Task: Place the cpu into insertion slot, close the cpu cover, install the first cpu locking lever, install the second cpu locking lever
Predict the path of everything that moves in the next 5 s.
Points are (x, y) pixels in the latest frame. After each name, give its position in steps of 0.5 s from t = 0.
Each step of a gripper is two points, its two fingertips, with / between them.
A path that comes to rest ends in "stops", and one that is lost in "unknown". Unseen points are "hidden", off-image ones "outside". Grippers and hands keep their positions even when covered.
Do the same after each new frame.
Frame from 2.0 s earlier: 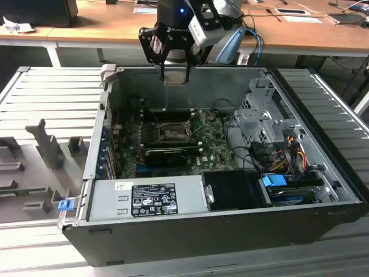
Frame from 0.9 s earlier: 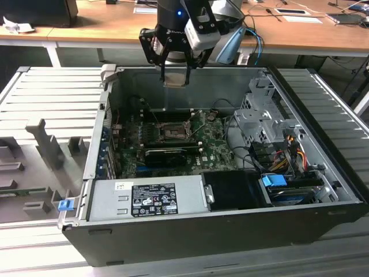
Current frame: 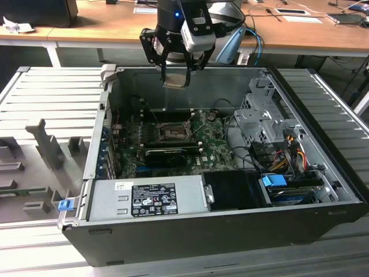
gripper: (186, 84)/(166, 81) (186, 85)/(166, 81) (186, 85)/(166, 81) (186, 85)/(166, 81) (187, 85)/(167, 81) (187, 86)/(167, 81) (187, 87)/(168, 81) (187, 87)/(169, 81) (188, 88)/(170, 81) (188, 90)/(171, 82) (188, 92)/(172, 83)

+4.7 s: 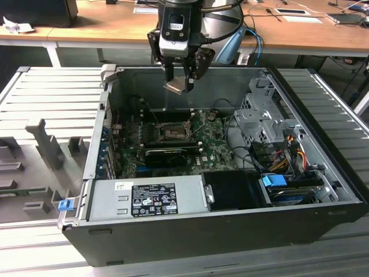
silver square CPU: (178, 85) (178, 86) (178, 87) (178, 87) (179, 88) (179, 89) (179, 91) (179, 94) (179, 97) (179, 100) (180, 103)
gripper: (188, 90)/(171, 83) (188, 93)/(172, 84) (187, 94)/(174, 84) (187, 95)/(174, 85) (187, 96)/(175, 85) (187, 96)/(176, 85) (187, 97)/(176, 86) (186, 103)/(177, 91) (185, 106)/(177, 94) (184, 109)/(178, 96) (183, 112)/(179, 99)

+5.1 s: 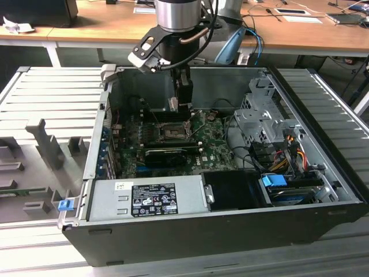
silver square CPU: (179, 104) (179, 110) (178, 115) (178, 118) (177, 122) (176, 124) (176, 126) (175, 128) stops
gripper: (183, 112)/(180, 100) (181, 118)/(179, 105) (180, 123)/(178, 110) (179, 127)/(177, 115) (179, 130)/(177, 118) (178, 134)/(176, 121) (178, 135)/(176, 123) (177, 136)/(175, 124) stops

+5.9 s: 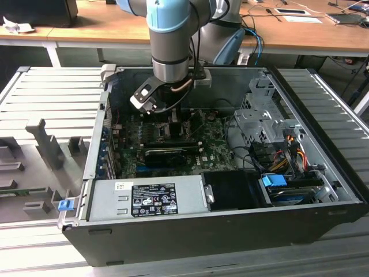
gripper: (175, 139)/(174, 127) (175, 139)/(174, 127) (175, 139)/(174, 127) (175, 139)/(174, 125) (175, 135)/(174, 125) (175, 131)/(174, 126) (174, 126)/(174, 126) (174, 126)/(174, 125) (178, 125)/(178, 125) (178, 122)/(178, 122) (178, 122)/(178, 122)

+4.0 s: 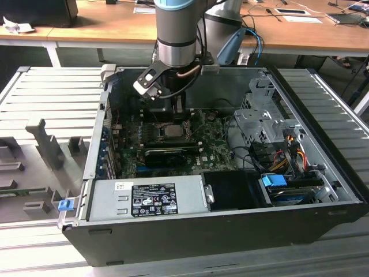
gripper: (178, 125)/(178, 125) (178, 122)/(178, 122) (178, 122)/(178, 122) (178, 122)/(178, 121) (178, 121)/(178, 121) (178, 121)/(178, 121) (179, 118)/(178, 118) (179, 112)/(179, 112) (181, 111)/(181, 111) stops

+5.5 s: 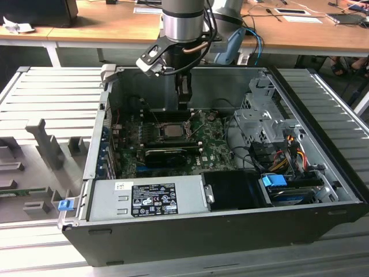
gripper: (182, 110)/(182, 110) (183, 110)/(183, 110) (187, 110)/(187, 110) (196, 110)/(196, 110) (200, 112)/(200, 112) (203, 114)/(203, 114) (211, 115)/(211, 115) (211, 118)/(211, 117) (210, 118)/(210, 117) (208, 118)/(208, 117) (201, 118)/(201, 118)

